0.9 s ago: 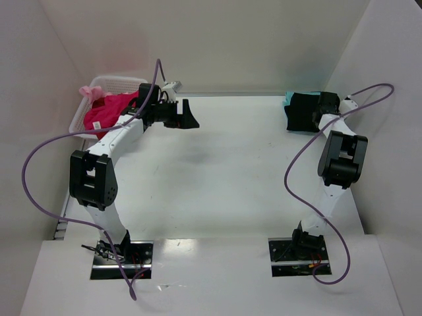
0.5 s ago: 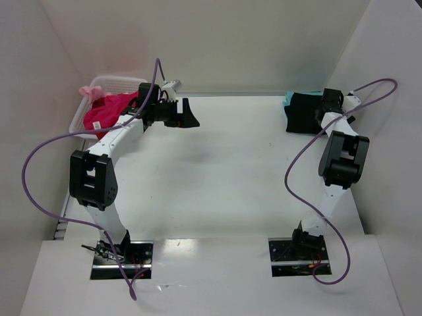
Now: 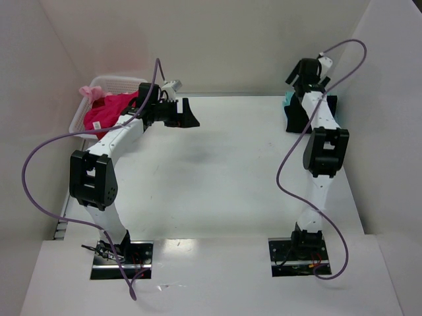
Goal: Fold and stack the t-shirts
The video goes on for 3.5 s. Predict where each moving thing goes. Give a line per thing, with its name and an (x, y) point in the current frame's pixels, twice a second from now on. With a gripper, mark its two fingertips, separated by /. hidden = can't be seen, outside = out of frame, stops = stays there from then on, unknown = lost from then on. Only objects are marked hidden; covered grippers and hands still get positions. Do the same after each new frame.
left gripper: (199, 125)/(186, 99) (198, 126)/(186, 100) (198, 127)/(186, 101) (198, 128)/(186, 101) (198, 129)/(186, 102) (198, 130)/(185, 103) (196, 130)/(184, 101) (187, 130)/(172, 104)
right gripper: (288, 82)/(326, 84) (279, 95)/(307, 96) (287, 96)/(317, 96) (296, 96)/(328, 94) (303, 97)/(337, 95) (303, 98)/(337, 96) (297, 81)/(335, 79) (296, 102)/(328, 105)

